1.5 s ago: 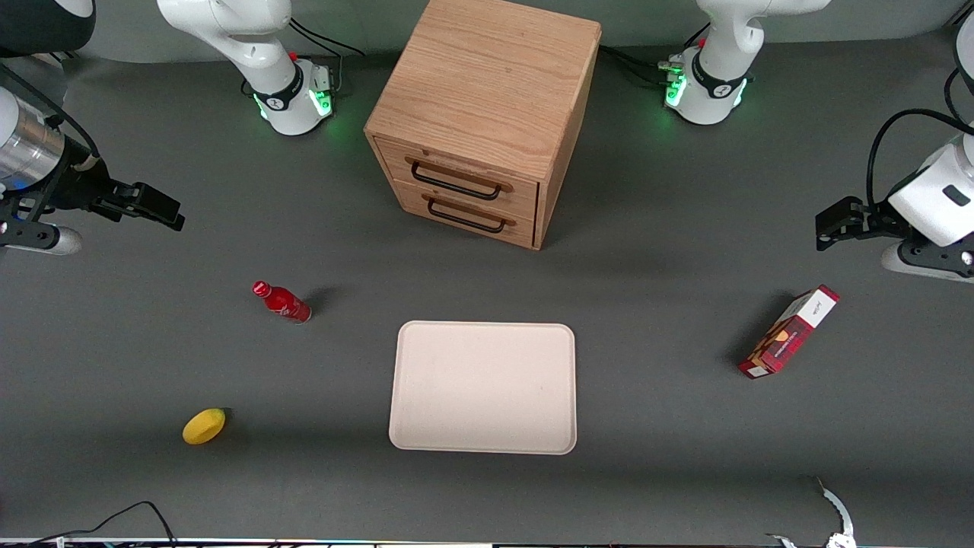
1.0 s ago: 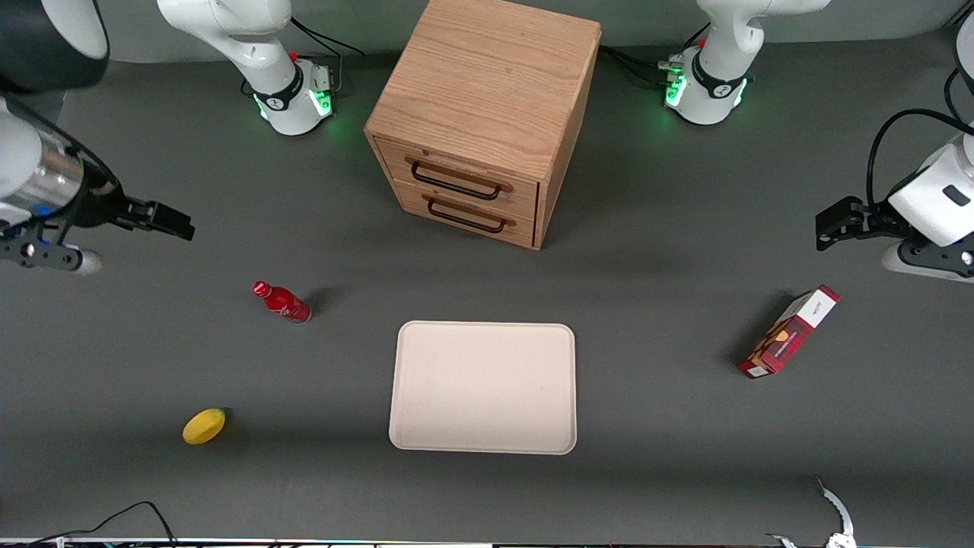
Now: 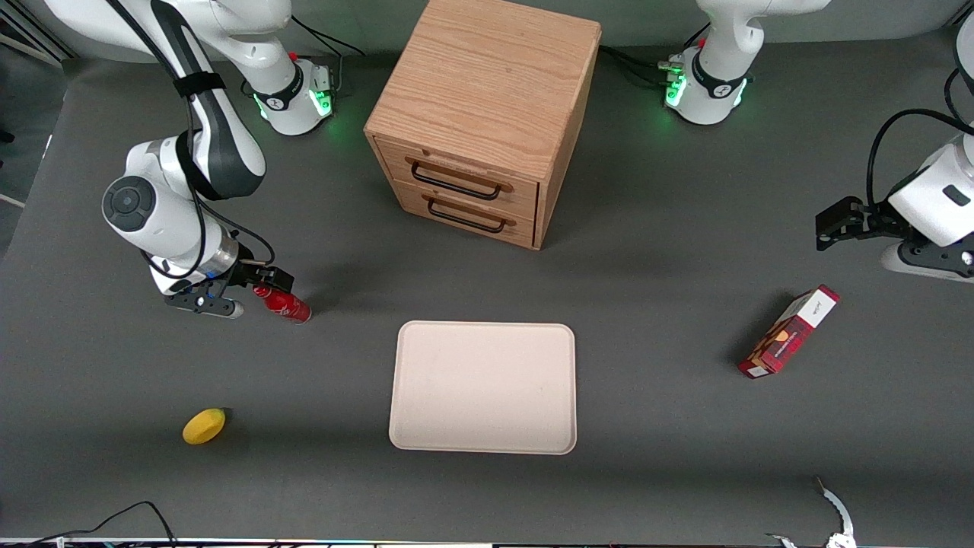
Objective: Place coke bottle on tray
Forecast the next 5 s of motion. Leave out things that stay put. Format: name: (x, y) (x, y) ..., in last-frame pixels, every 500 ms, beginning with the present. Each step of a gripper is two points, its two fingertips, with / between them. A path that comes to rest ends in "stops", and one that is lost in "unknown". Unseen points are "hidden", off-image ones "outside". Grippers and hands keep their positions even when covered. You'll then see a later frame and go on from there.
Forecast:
red coke bottle: (283, 303) (283, 303) (280, 309) (231, 286) (276, 309) (378, 390) (407, 410) stops
gripper: (248, 284)/(288, 291) (256, 290)/(281, 293) (259, 295)/(273, 297) (195, 266)/(212, 269) (254, 294)/(271, 299) (356, 382)/(368, 391) (383, 394)/(395, 404) (367, 383)/(401, 412) (252, 299)/(306, 317) (117, 221)/(179, 228) (137, 241)/(190, 249)

